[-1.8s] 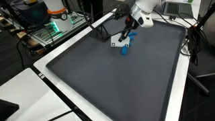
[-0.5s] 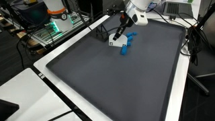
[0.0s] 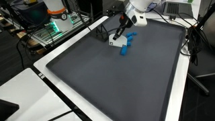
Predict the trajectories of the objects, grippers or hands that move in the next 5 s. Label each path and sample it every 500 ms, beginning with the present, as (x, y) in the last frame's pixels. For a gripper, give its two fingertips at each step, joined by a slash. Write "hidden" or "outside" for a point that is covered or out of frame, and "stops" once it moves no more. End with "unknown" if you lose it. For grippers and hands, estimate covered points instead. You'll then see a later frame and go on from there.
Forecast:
white dough scraper: (118, 41) (117, 34) (114, 22) (113, 20) (113, 19) (109, 22) (108, 25) (107, 28) (106, 31) (106, 33) (106, 34)
gripper: (114, 39)/(114, 39) (113, 32)/(113, 32) (110, 19)/(110, 19) (110, 15)/(110, 14) (110, 14)/(111, 14) (107, 15)/(108, 15) (109, 15)/(109, 15) (108, 21)/(108, 21) (108, 26)/(108, 26) (108, 28)/(109, 28) (108, 29)/(108, 29)

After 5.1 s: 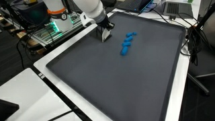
gripper: (108, 29)/(109, 30) (108, 30)/(109, 30) (109, 30)/(109, 30) (108, 30)/(109, 30) (109, 30)/(109, 30) (106, 31)/(108, 31) (103, 30)/(110, 33) (101, 29)/(111, 32) (99, 27)/(110, 30) (98, 21)/(111, 23) (101, 13)/(117, 12)

